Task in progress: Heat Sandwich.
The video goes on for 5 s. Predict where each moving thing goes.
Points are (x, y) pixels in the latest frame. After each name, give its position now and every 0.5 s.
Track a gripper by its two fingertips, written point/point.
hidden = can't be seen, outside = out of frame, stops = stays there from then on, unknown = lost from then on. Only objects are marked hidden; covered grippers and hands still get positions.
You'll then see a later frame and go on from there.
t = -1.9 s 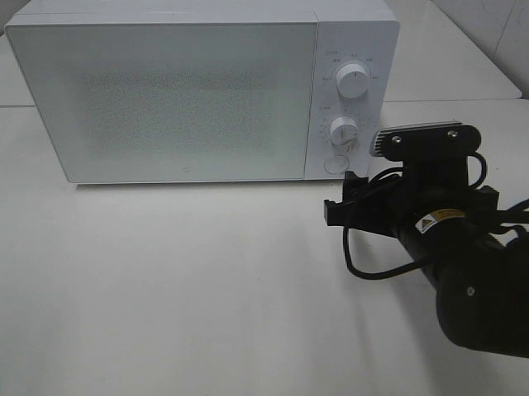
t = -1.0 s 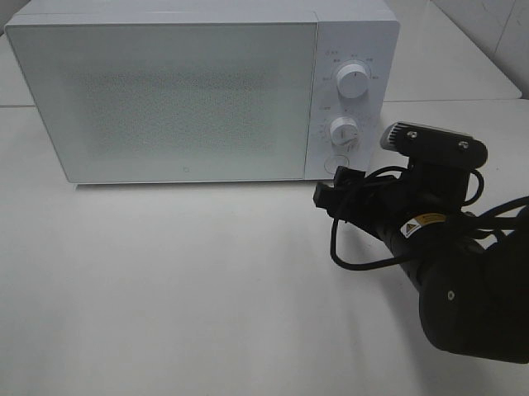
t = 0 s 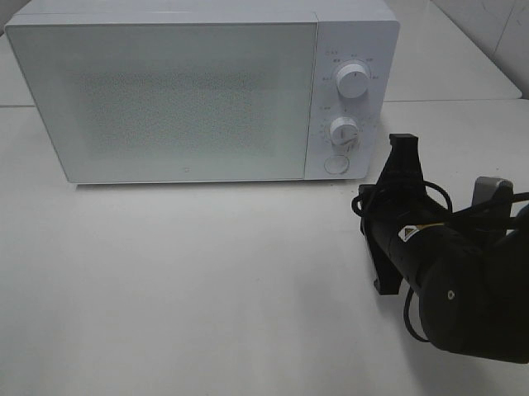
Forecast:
white microwave door: (168, 102) (168, 102) (168, 102) (168, 102) (168, 102) (168, 102) (155, 129) (126, 161) (100, 184) (96, 188) (96, 188)
right gripper: (363, 196)/(365, 188) (354, 202)/(355, 194) (344, 179)/(345, 172) (336, 170)/(337, 163) (337, 168)/(338, 161) (335, 167)/(336, 159) (332, 166)/(333, 159) (331, 166)/(331, 158) (330, 166)/(331, 158) (337, 171)/(339, 164) (339, 187)/(341, 180)

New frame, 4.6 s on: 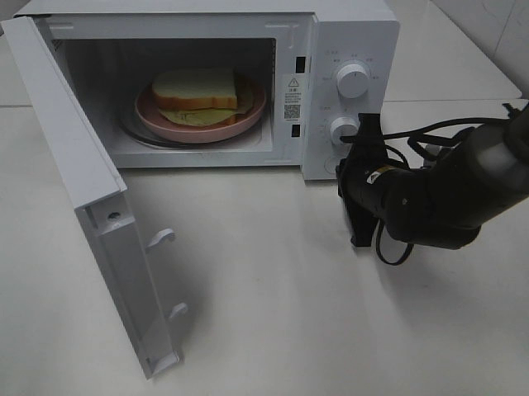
right gripper: (339, 172)/(341, 165) (339, 191)/(341, 184) (319, 224)/(316, 218) (343, 242)/(324, 232) (423, 262)/(360, 244) (436, 258)/(376, 256) (433, 251)/(382, 262) (409, 223)/(361, 229) (352, 182)/(310, 183) (298, 174)/(265, 173) (258, 163)/(237, 160)

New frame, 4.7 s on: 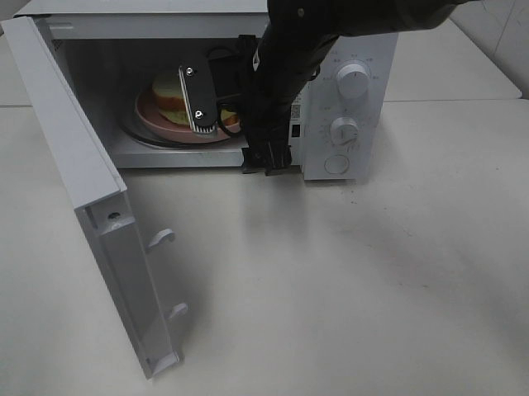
pink plate with sandwich: (201, 107) (201, 107) (201, 107) (201, 107) (202, 107) (201, 108) (199, 109) (195, 113) (201, 125) (221, 144) (260, 165)
right gripper: (277, 171)/(247, 169) (246, 158)/(230, 153) (230, 150)/(223, 138) (225, 147)/(222, 125) (220, 141)/(219, 131) (219, 141)/(218, 133) (218, 141)/(217, 134) (222, 145)/(221, 138) (239, 158)/(238, 150) (268, 179)/(267, 171) (312, 203)/(311, 194)

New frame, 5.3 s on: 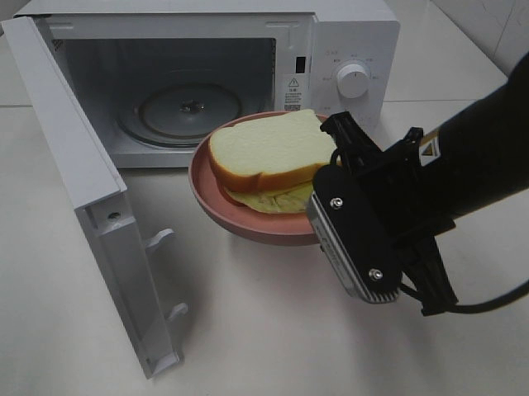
pink plate with sandwich: (283, 177) (331, 203) (397, 208) (468, 193) (513, 190) (525, 203) (527, 203) hidden hidden (526, 235) (517, 241)
right gripper: (339, 218)/(337, 209) (381, 262)/(381, 252) (442, 274)/(441, 262) (508, 251)/(508, 240) outside outside (524, 231)/(524, 222) (526, 217)/(526, 208) (527, 219)/(527, 210) (521, 248)/(521, 239) (512, 260)/(512, 250)

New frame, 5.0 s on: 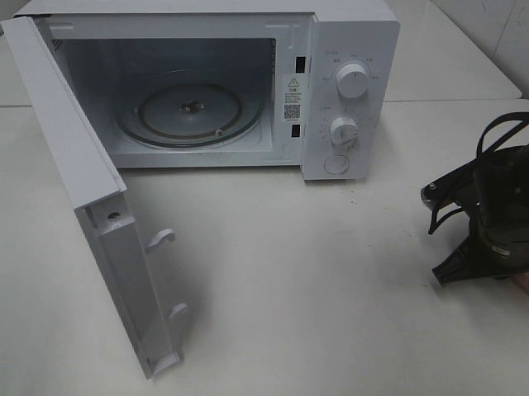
right gripper: (512, 260)/(512, 250) (498, 266)/(510, 246) (484, 272)/(508, 242) outside outside outside outside outside outside outside outside

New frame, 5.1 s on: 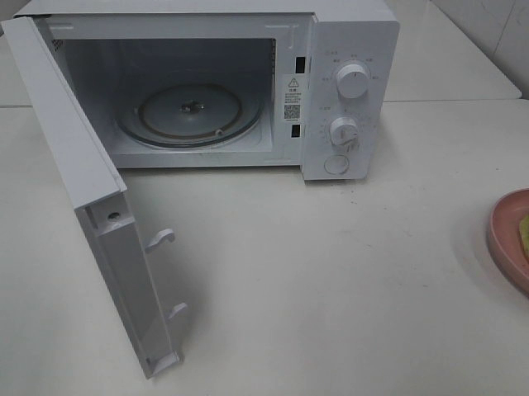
white microwave door: (96, 188) (96, 188) (96, 188) (96, 188) (96, 188) (96, 188) (104, 182) (141, 150) (161, 124) (167, 109) (168, 103)
left gripper: outside outside outside outside outside outside (50, 139)/(56, 147) (101, 129)/(107, 137) (157, 102)/(163, 109) (195, 87)/(201, 93) (225, 83)/(232, 89)

